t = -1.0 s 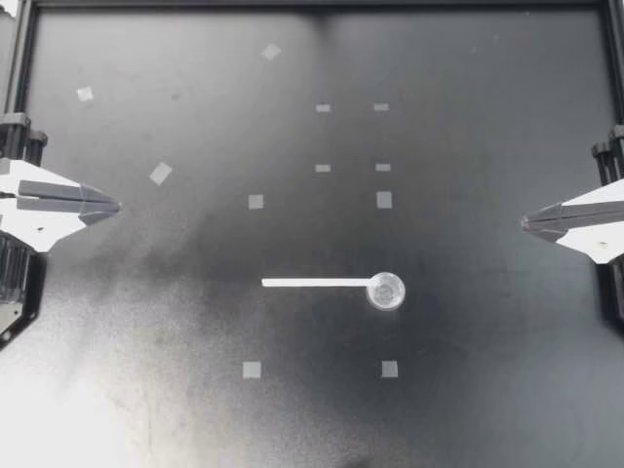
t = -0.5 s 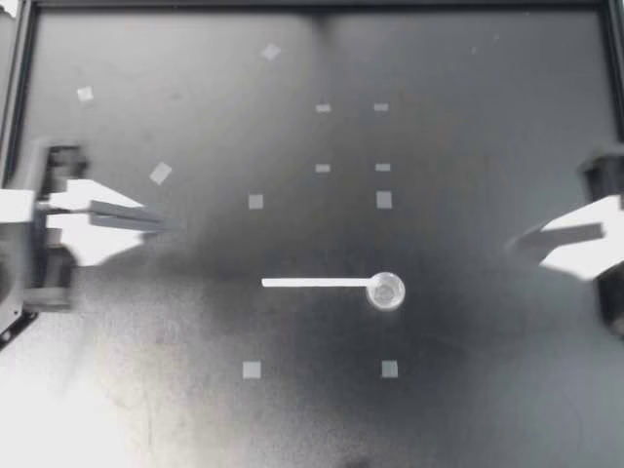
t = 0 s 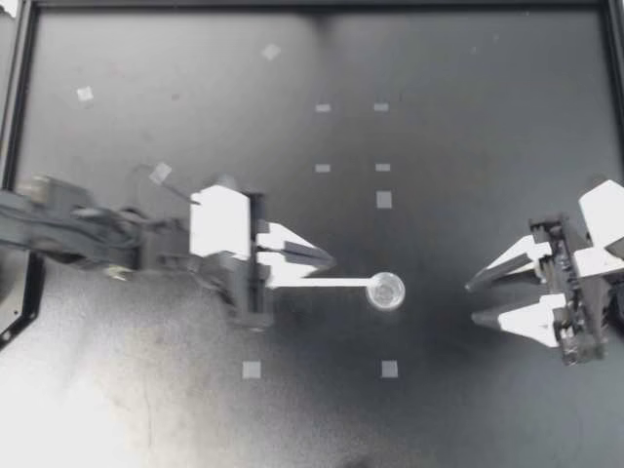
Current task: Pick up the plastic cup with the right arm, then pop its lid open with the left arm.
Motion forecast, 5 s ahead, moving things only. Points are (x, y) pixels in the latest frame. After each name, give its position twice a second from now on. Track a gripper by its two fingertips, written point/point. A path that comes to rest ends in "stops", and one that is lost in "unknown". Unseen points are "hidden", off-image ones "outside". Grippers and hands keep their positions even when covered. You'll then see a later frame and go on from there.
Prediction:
clear plastic cup: (385, 292) (385, 292) (385, 292) (385, 292) (386, 295) (389, 300) (387, 304) (393, 303) (424, 281) (416, 282) (397, 289)
clear plastic lid: (385, 291) (385, 291) (385, 291) (385, 291) (383, 294) (379, 299) (378, 302) (384, 301) (422, 279) (415, 280) (396, 288)
robot's left gripper: (319, 258)/(319, 259) (352, 289)/(352, 290) (363, 292)/(363, 293) (365, 287)/(365, 288) (366, 289)/(366, 290) (363, 290)/(363, 291) (363, 290)/(363, 291) (342, 283)/(342, 284) (294, 267)/(299, 274) (346, 286)/(348, 284) (353, 284)/(353, 282)
robot's right gripper: (482, 321)/(474, 274) (436, 328)/(438, 280) (405, 320)/(410, 273) (398, 322)/(403, 275) (394, 323)/(399, 276) (390, 323)/(395, 276) (389, 325)/(394, 282) (395, 315)/(397, 292) (437, 290)/(434, 260) (406, 308)/(402, 277) (396, 306)/(392, 276)

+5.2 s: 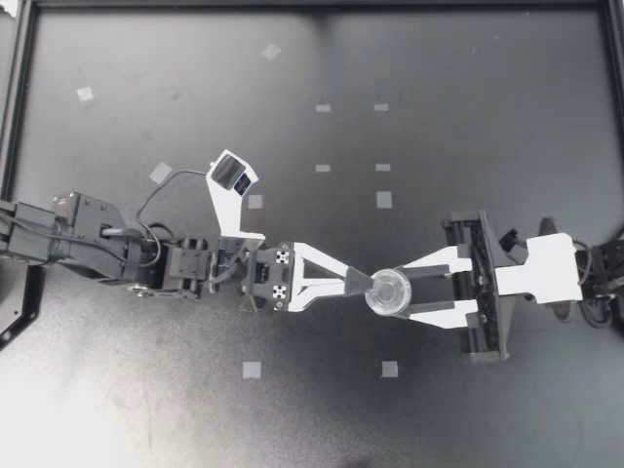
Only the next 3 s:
clear plastic cup: (389, 292) (388, 290) (389, 290) (398, 287) (408, 284) (418, 283) (417, 284)
clear plastic lid: (388, 292) (386, 288) (388, 288) (308, 268) (244, 252) stops
robot's left gripper: (357, 284)/(357, 282) (358, 282)/(358, 283) (357, 278)/(356, 287) (351, 265)/(344, 288) (317, 246)/(309, 316) (312, 250)/(304, 320) (312, 250)/(304, 319)
robot's right gripper: (392, 306)/(388, 276) (384, 303)/(382, 275) (384, 304)/(382, 277) (388, 306)/(386, 280) (405, 301)/(402, 272) (412, 300)/(408, 271) (412, 301)/(408, 272)

